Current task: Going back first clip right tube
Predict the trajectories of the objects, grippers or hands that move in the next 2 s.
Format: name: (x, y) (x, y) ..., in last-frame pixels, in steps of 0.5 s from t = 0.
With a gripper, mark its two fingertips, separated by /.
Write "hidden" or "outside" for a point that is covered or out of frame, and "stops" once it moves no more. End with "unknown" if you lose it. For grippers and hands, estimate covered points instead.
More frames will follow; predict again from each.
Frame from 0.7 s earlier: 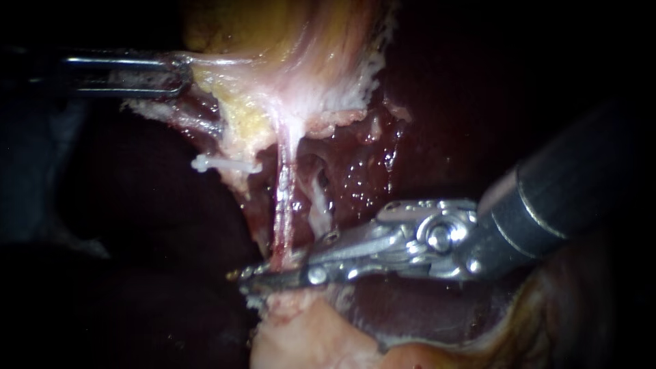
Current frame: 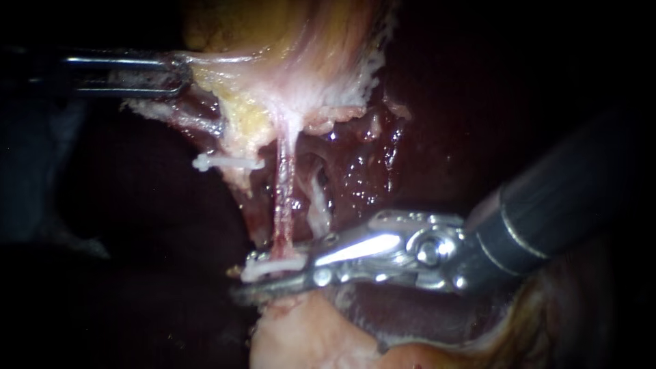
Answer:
white surgical clip: (274, 268) (286, 249) (286, 249) (292, 249) (297, 248)
yellowish gallbladder: (281, 62) (281, 62) (281, 62) (290, 63) (299, 64)
left gripper: (191, 64)/(188, 89) (191, 64)/(188, 89) (191, 65)/(188, 90) (206, 71)/(203, 97) (222, 77)/(218, 104)
right gripper: (249, 258)/(233, 294) (272, 228)/(249, 274) (341, 200)/(334, 257) (366, 188)/(362, 247) (392, 176)/(389, 237)

